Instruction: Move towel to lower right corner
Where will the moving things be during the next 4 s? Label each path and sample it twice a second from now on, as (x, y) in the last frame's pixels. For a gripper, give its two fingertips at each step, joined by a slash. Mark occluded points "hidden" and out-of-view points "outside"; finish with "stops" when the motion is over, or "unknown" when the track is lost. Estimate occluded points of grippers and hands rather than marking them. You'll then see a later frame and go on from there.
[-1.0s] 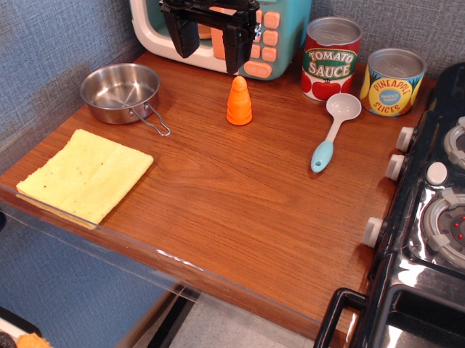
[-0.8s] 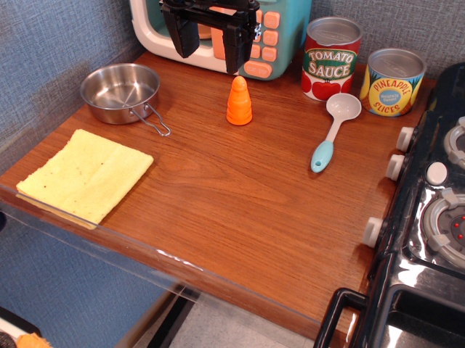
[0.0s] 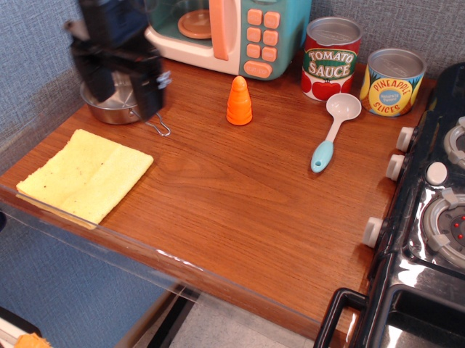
yellow towel: (85, 176) (85, 176) (85, 176) (85, 176) (85, 176) (127, 189) (222, 212) (265, 226) (276, 236)
black robot gripper: (102, 100)/(149, 119) (56, 140)/(99, 158) (44, 171)/(84, 187) (56, 173)/(94, 189) (57, 173)/(94, 189) (96, 182)/(136, 201) (188, 202)/(234, 223) (229, 217)/(280, 238) (239, 159)/(298, 180)

